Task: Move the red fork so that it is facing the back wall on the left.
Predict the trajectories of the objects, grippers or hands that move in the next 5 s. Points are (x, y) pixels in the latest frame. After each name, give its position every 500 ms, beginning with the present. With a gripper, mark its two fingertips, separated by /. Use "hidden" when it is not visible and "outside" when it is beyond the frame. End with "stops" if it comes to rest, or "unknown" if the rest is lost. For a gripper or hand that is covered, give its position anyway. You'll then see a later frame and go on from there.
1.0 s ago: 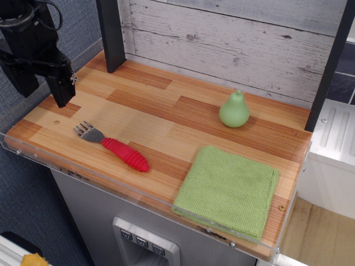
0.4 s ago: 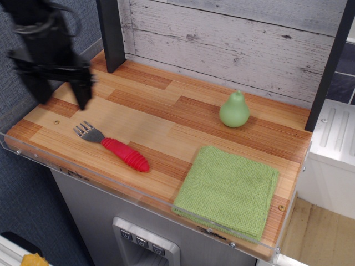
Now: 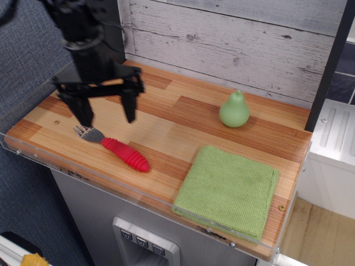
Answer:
red-handled fork: (114, 147) (114, 147) (114, 147) (114, 147) (114, 147) (126, 140) (114, 132) (116, 120) (119, 108) (119, 106) (115, 100)
black robot gripper: (87, 125)/(131, 121) (102, 149)/(145, 137) (101, 149)/(143, 138) (106, 156)/(143, 141) (110, 160)/(145, 146) (121, 158)/(143, 147) (106, 152)/(129, 146) (105, 132)/(125, 134) (104, 113)/(120, 121) (103, 109)/(116, 119) (101, 102)/(110, 112)

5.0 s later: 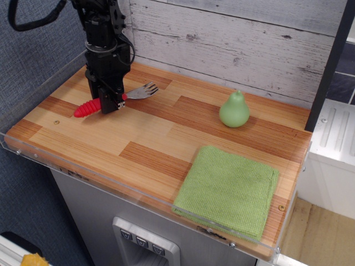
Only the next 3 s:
black robot gripper: (101, 102)/(110, 112) (104, 102)/(113, 112) (100, 100)/(118, 115) (92, 88)/(115, 106) (101, 83)/(131, 95) (65, 93)/(102, 107) (43, 100)/(84, 114)

